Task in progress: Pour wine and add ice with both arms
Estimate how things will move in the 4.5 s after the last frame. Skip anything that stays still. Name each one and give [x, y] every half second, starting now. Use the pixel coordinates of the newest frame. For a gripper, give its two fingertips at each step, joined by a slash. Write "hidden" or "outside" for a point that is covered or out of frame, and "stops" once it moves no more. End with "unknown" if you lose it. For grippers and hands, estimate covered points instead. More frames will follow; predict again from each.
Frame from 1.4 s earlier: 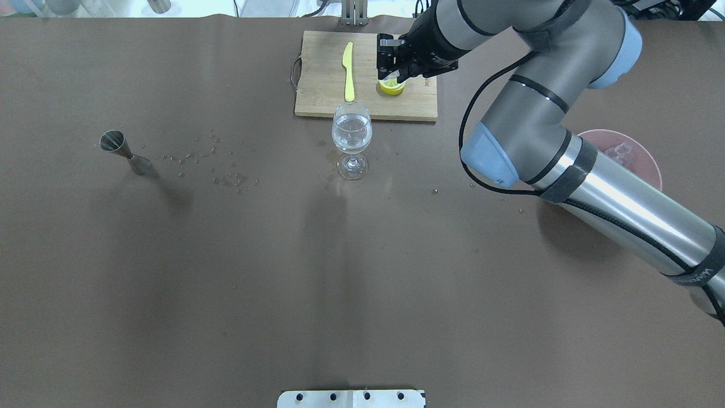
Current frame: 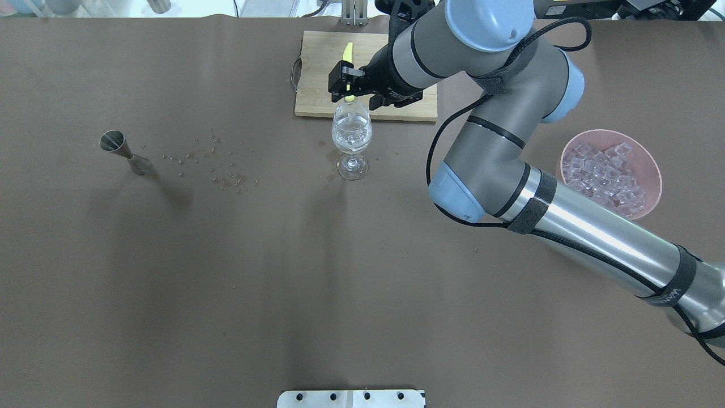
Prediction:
robot's right gripper: [336, 99]/[370, 105] [345, 81]/[391, 93] [456, 35]/[497, 53] [581, 39]/[621, 48] [671, 76]/[715, 68] outside outside outside outside outside

